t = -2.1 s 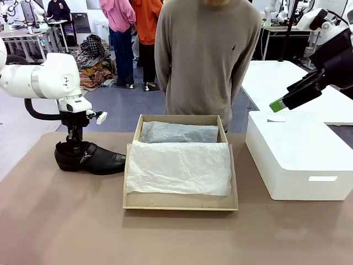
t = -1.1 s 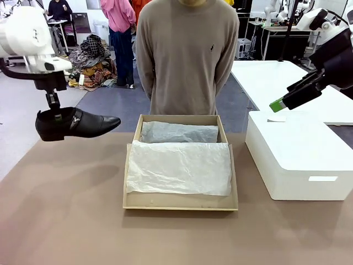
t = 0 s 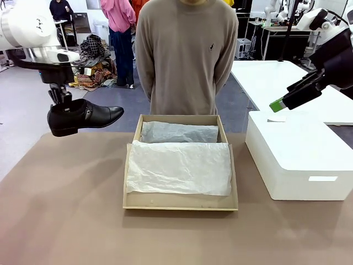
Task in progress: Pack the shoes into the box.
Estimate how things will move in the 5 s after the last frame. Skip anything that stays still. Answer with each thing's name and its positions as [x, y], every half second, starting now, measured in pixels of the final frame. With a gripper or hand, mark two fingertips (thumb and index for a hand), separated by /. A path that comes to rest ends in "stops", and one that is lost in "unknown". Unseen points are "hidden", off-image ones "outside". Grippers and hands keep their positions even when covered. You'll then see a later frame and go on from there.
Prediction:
black leather shoe: [83, 116] [97, 113] [104, 113] [109, 113] [138, 112] [143, 112] [144, 111] [156, 113] [165, 118] [164, 118] [170, 119]
robot's left gripper: [68, 118]/[67, 117] [84, 116]/[83, 116] [89, 118]/[88, 118] [96, 117]/[95, 117] [130, 113]/[129, 113] [138, 115]/[137, 115] [139, 114]/[138, 114] [159, 116]/[158, 116] [171, 122]/[171, 123] [171, 122]/[170, 122] [181, 124]/[181, 124]

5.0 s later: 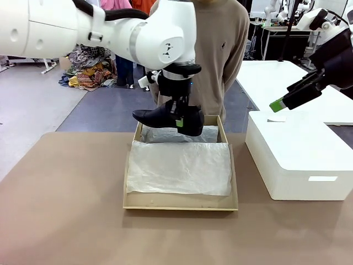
black leather shoe: [170, 119] [182, 121] [182, 125] [182, 128] [182, 129] [183, 130] [183, 131] [182, 133] [181, 139] [181, 144] [181, 144]
robot's left gripper: [181, 124]/[181, 124] [197, 126]/[196, 126] [199, 127]/[199, 128] [200, 131]/[200, 132] [200, 133]/[200, 133] [201, 133]/[201, 133] [200, 135]/[200, 136] [199, 138]/[199, 138] [198, 138]/[198, 139] [196, 122]/[196, 131] [192, 115]/[191, 128]

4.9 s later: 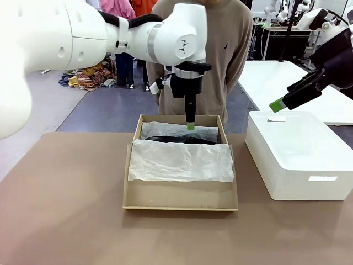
hand on the left: outside outside outside outside outside outside outside outside [207, 114]/[204, 125] [197, 115]/[193, 126] [186, 116]/[183, 128]
hand on the right: outside outside outside outside outside [190, 136]/[196, 143] [189, 138]/[195, 144] [189, 140]/[196, 146] [189, 142]/[196, 148] [193, 143]/[198, 150] [196, 145]/[200, 151]
robot's left gripper: [193, 116]/[192, 128] [196, 115]/[194, 129] [195, 115]/[193, 129] [183, 109]/[166, 118] [159, 108]/[131, 107] [161, 109]/[133, 108] [154, 112]/[128, 107] [114, 103]/[100, 92] [102, 100]/[101, 90] stops

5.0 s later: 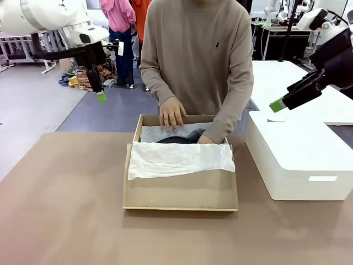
white tissue paper: [180, 150] [178, 148] [178, 138] [179, 130] [180, 135] stops
hand on the left: [186, 116]/[183, 128] [185, 106]/[182, 111] [174, 107]/[173, 111] [162, 113]/[163, 118] [162, 117]/[158, 125] [164, 102]/[161, 113] [174, 88]/[172, 92] outside outside outside outside
hand on the right: [196, 145]/[200, 151] [202, 151]/[205, 162] [198, 136]/[201, 143] [193, 118]/[196, 121] [193, 110]/[195, 122] [194, 105]/[198, 119] [223, 93]/[231, 97] outside outside outside outside
robot's left gripper: [103, 101]/[103, 91] [101, 102]/[108, 94] [81, 98]/[99, 92] [86, 92]/[94, 83] [88, 96]/[94, 90] [92, 95]/[94, 94] [94, 93]/[94, 93] [95, 94]/[95, 94] [102, 105]/[102, 105] [105, 122]/[105, 122] [108, 125]/[108, 125]

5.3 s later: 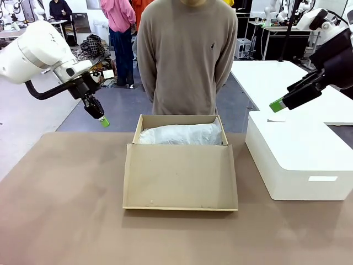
cardboard shoebox with hinged lid: [180, 163] [180, 163] [180, 163] [180, 163] [180, 163] [180, 163] [180, 163] [181, 163] [181, 162] [185, 157] [186, 145]
robot's left gripper: [108, 126]/[108, 126] [109, 132]/[109, 132] [114, 148]/[114, 148] [119, 157]/[119, 157] [125, 161]/[125, 161] [130, 166]/[130, 166] [133, 171]/[133, 171] [134, 175]/[134, 175] [133, 177]/[133, 177] [136, 170]/[136, 170] [137, 160]/[137, 160]

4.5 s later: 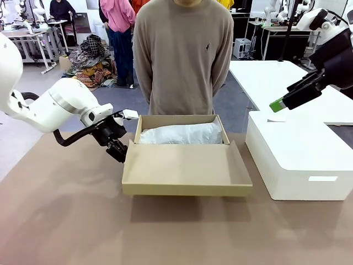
cardboard shoebox with hinged lid: [185, 157] [186, 145] [186, 140] [181, 136] [181, 142] stops
robot's left gripper: [136, 170]/[136, 170] [137, 160]/[137, 160] [139, 147]/[139, 147] [139, 128]/[139, 128] [136, 122]/[136, 122] [137, 122]/[137, 122] [137, 122]/[137, 122] [132, 115]/[132, 115] [123, 113]/[120, 111] [110, 118]/[103, 112] [111, 117]/[102, 108]
robot's right gripper: [289, 93]/[272, 107] [289, 93]/[272, 107] [289, 93]/[272, 107] [289, 93]/[272, 107] [289, 93]/[272, 107] [289, 93]/[272, 107] [289, 93]/[272, 107] [266, 81]/[250, 95] [230, 85]/[218, 94] [208, 92]/[204, 94] [205, 96]/[205, 96]

